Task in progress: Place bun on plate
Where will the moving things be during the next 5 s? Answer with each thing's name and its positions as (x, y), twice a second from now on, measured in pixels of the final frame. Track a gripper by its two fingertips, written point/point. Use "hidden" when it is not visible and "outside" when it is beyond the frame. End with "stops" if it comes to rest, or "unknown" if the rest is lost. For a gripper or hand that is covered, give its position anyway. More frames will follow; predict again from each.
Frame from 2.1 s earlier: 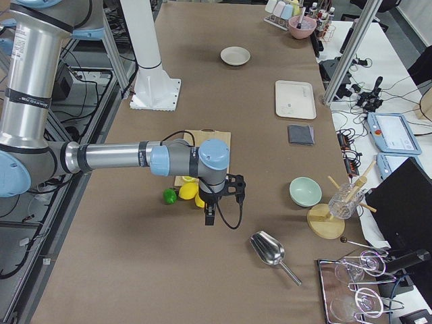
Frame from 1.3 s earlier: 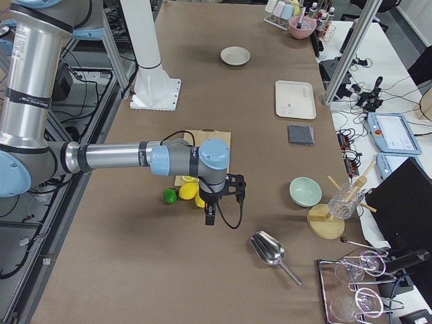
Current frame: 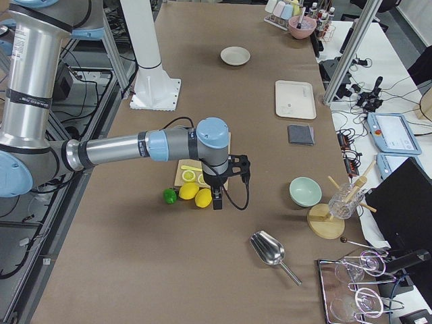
round cream plate: (236, 56) (236, 56) (236, 56) (236, 56) (236, 56) (236, 56) (236, 56) (238, 58) (241, 60) (241, 67) (237, 82)
robot's left gripper: outside outside outside (249, 6)/(246, 11) (245, 21)/(243, 26) (241, 35)/(239, 39) (237, 43)/(236, 47) (235, 48)/(235, 50) (237, 50)/(237, 50) (240, 59)/(240, 59) (236, 74)/(237, 74)
robot's right gripper: (216, 185)/(218, 207) (228, 177)/(232, 199) (228, 175)/(233, 198) (231, 174)/(233, 195) (232, 166)/(233, 186) (231, 164)/(232, 183) stops

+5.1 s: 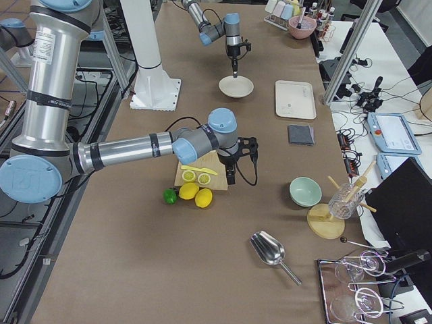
round cream plate: (236, 86) (233, 92) stops
small pale bun: hidden (209, 147) (209, 147) (209, 147) (209, 147) (209, 147) (209, 147) (217, 132) (226, 115) (234, 98) (237, 96)
robot's left gripper: (234, 76)/(234, 77) (230, 80)/(230, 80) (235, 68)/(236, 71) (250, 35)/(251, 39) (259, 10)/(259, 15) (262, 4)/(260, 10) stops
robot's right gripper: (232, 163)/(233, 182) (231, 162)/(232, 181) (228, 150)/(227, 168) (223, 134)/(221, 150) (214, 130)/(211, 145) (212, 138)/(210, 152) (211, 140)/(209, 154) (211, 146)/(210, 149) (218, 129)/(218, 131) (228, 104)/(228, 106) (234, 89)/(233, 94)

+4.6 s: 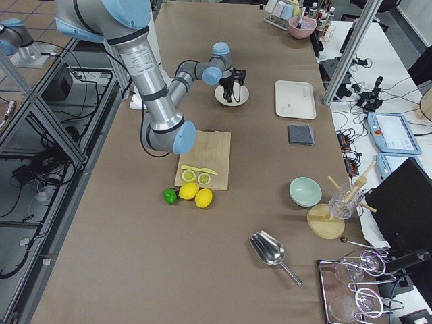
robot's left gripper: (261, 4)/(260, 9) (261, 4)/(260, 9) (260, 3)/(260, 8) outside outside outside stops
robot's right gripper: (230, 100)/(229, 102) (235, 87)/(232, 95) (236, 82)/(232, 93) (243, 83)/(240, 94) (254, 89)/(252, 101) (262, 103)/(262, 117) (243, 157)/(246, 175) (217, 196)/(218, 218) (220, 198)/(218, 221) (219, 204)/(215, 228) (219, 203)/(216, 227)

